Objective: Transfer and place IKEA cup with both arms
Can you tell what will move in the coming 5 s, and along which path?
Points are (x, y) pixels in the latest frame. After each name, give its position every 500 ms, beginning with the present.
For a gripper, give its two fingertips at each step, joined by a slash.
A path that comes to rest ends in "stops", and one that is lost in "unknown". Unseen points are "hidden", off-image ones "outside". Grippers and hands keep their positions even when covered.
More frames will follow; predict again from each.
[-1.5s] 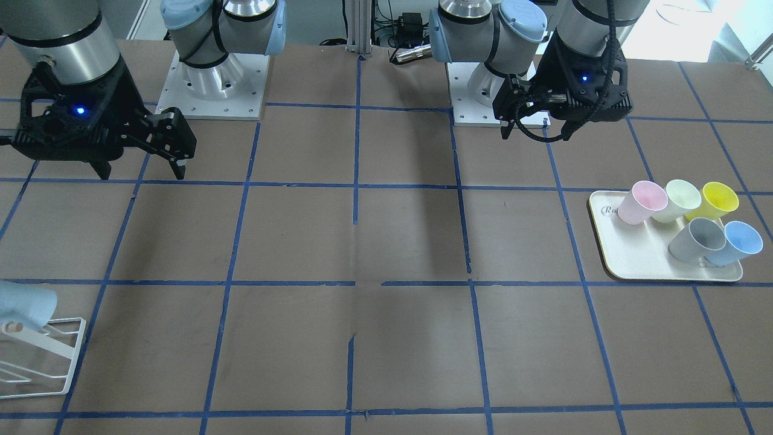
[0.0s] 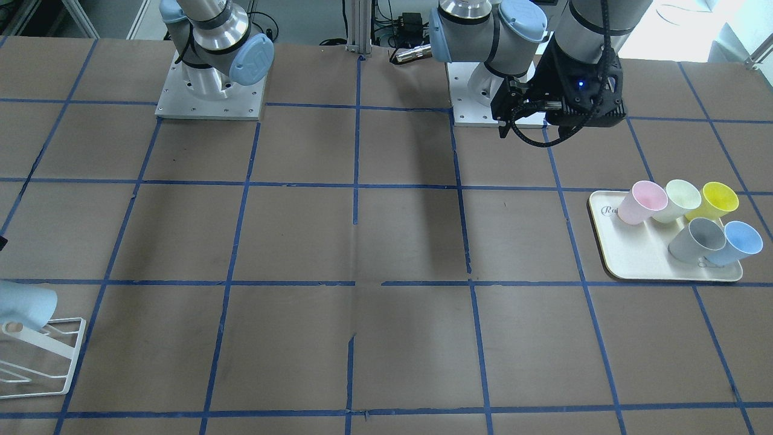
robot's left gripper: (558, 136)/(504, 135) (559, 138)/(506, 137) (560, 138)/(506, 138) (560, 139)/(507, 139) (559, 139)/(506, 139) (558, 140)/(505, 139) (559, 140)/(505, 139) (559, 141)/(506, 140) (560, 140)/(506, 139) (547, 141)/(495, 136) (515, 146)/(472, 131)
robot's right gripper: outside outside (4, 282)/outside (9, 290)/outside (21, 291)/outside (20, 296)/outside (13, 299)/outside (14, 300)/outside (7, 301)/outside outside outside

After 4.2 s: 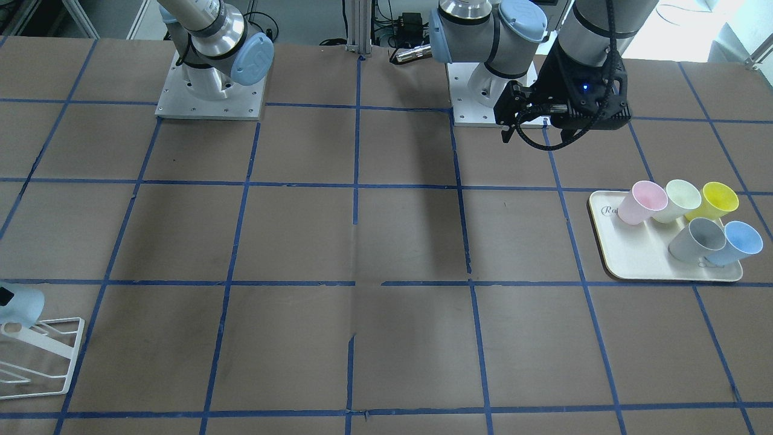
light blue cup: (11, 303) hidden hidden hidden hidden (244, 191) (293, 163) (342, 134) (364, 127) (362, 138) (362, 137)
robot's left gripper: (560, 140)/(507, 139) (532, 141)/(482, 133) (510, 148)/(471, 131) (468, 150)/(443, 122) (418, 146)/(420, 116) (409, 138)/(427, 107) (409, 156)/(431, 126) (402, 146)/(429, 114) (397, 146)/(423, 119) (390, 134)/(414, 108) (373, 123)/(396, 93)
robot's right gripper: (3, 300)/outside outside outside outside (152, 192)/(121, 214) (249, 167)/(233, 197) (324, 118)/(313, 154) (358, 99)/(345, 137) (358, 95)/(345, 134) (356, 105)/(342, 146) (356, 122)/(342, 159)

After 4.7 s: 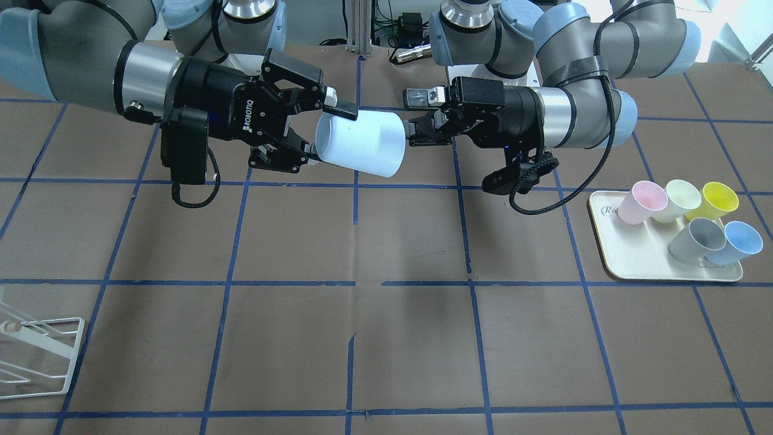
light blue cup: (361, 143) (363, 133) (365, 124) (367, 117) (372, 119) (388, 129) (431, 162) (474, 194) (523, 216) (585, 207) (613, 219)
robot's left gripper: (380, 127)/(402, 100) (371, 122)/(395, 92) (370, 121)/(395, 90) (365, 121)/(380, 101) (366, 111)/(369, 106) (373, 116)/(375, 114) (424, 176)/(425, 175) (459, 213)/(459, 213) (502, 221)/(501, 221) (570, 201)/(568, 201) (623, 193)/(620, 193)
robot's right gripper: (356, 114)/(341, 154) (356, 123)/(342, 159) (360, 110)/(345, 146) (361, 93)/(346, 130) (355, 90)/(333, 140) (325, 115)/(299, 160) (264, 156)/(218, 181) (164, 173)/(98, 168) (186, 195)/(118, 187) (186, 201)/(119, 195) (193, 197)/(128, 193)

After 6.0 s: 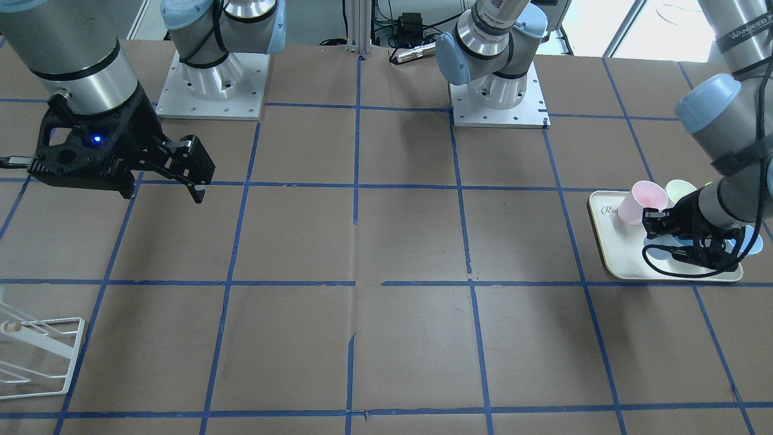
robot's left gripper: (650, 234)/(648, 234) (653, 241)/(651, 241) (650, 246)/(647, 245) (645, 244)/(642, 244) (646, 243)/(644, 242) (649, 242)/(639, 239) (676, 237)/(637, 228) (685, 229)/(640, 224) (643, 204)/(590, 200) (567, 157)/(510, 153) (543, 136)/(489, 132)
robot's right gripper: (196, 197)/(131, 192) (196, 196)/(132, 192) (217, 191)/(154, 188) (217, 187)/(153, 183) (216, 185)/(152, 181) (218, 186)/(155, 181) (219, 186)/(156, 182) (219, 187)/(156, 182) (214, 187)/(151, 181) (212, 182)/(149, 177) (210, 182)/(147, 176)

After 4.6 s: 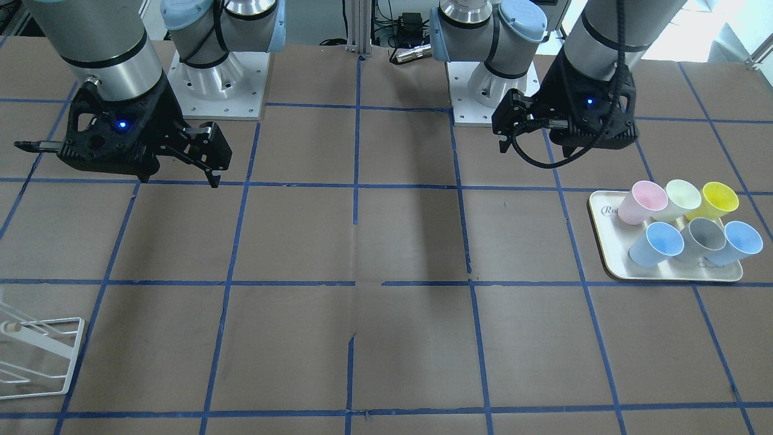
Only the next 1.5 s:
robot's left gripper: (562, 153)/(505, 149) (542, 134)/(488, 130) (543, 127)/(490, 123) (546, 129)/(493, 126)

